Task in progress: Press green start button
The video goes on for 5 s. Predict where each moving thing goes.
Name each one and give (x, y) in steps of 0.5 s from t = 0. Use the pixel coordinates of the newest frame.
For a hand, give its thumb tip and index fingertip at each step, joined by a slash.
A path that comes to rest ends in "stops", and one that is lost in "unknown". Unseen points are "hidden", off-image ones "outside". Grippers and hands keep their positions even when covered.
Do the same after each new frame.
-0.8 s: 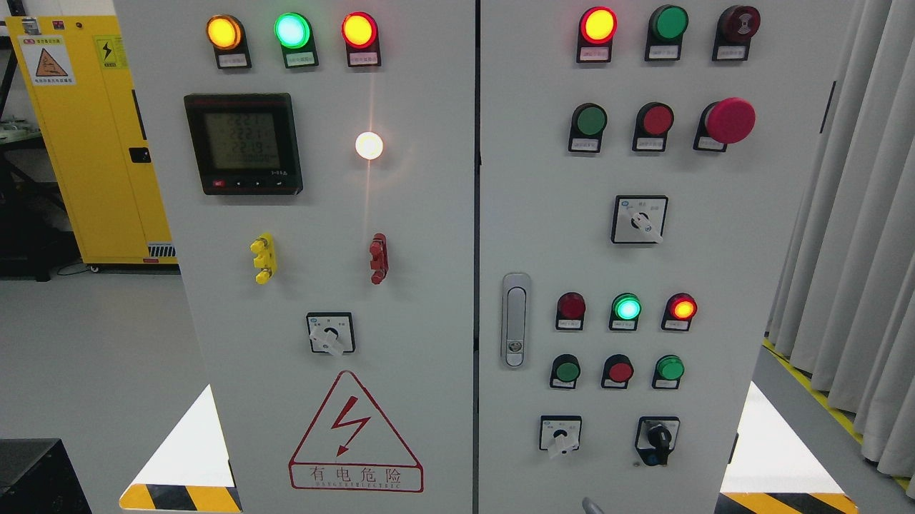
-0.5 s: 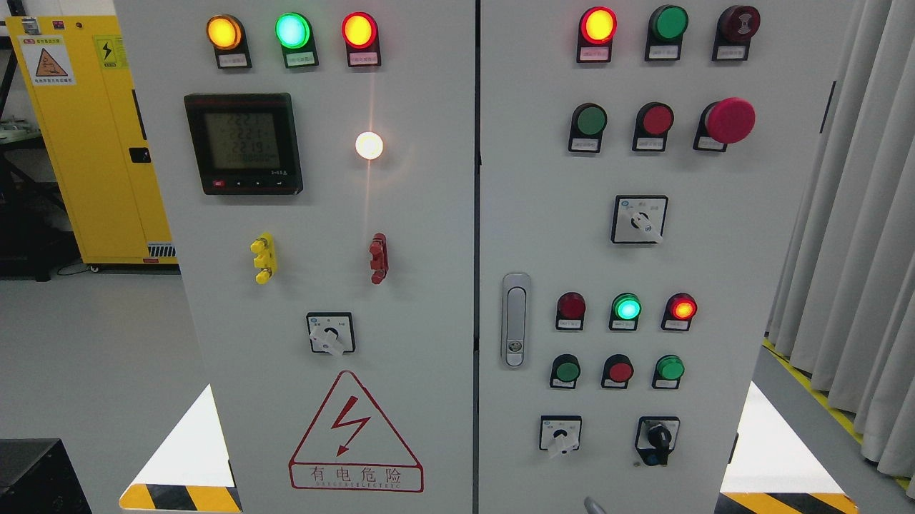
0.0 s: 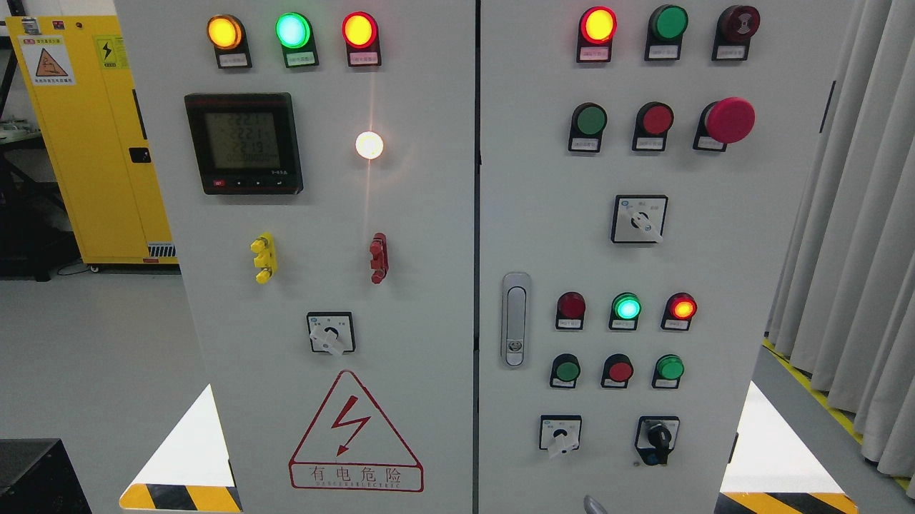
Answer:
robot hand: (583, 513)/(586, 498) (571, 513)/(570, 471) (561, 508)/(559, 443) (566, 479)/(569, 410) (571, 452)/(578, 381) (575, 446)/(581, 376) (575, 445)/(580, 375) (572, 443)/(577, 374) (566, 441)/(569, 373) (561, 437)/(562, 372) (559, 433)/(561, 370)

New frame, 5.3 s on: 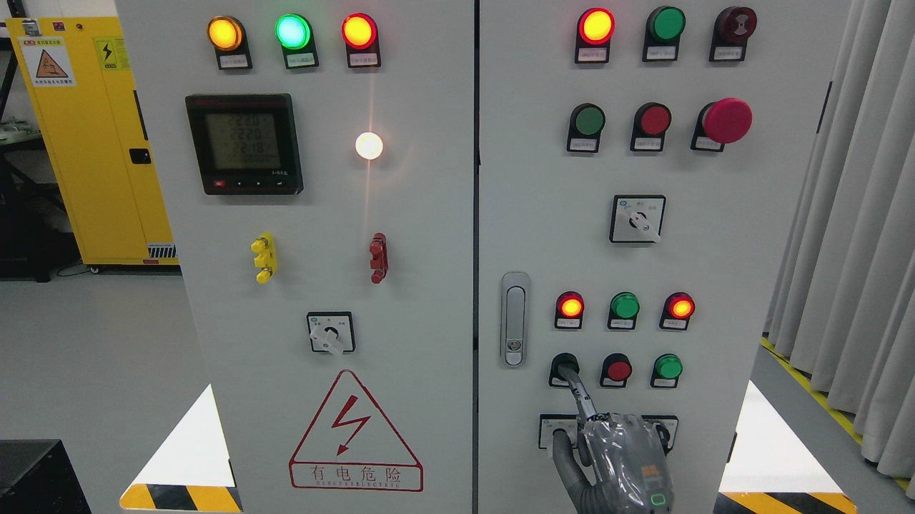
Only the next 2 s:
robot hand: (559, 433)/(562, 370) (560, 434)/(563, 372) (569, 440)/(576, 376) (569, 442)/(576, 376) (566, 453)/(579, 382)

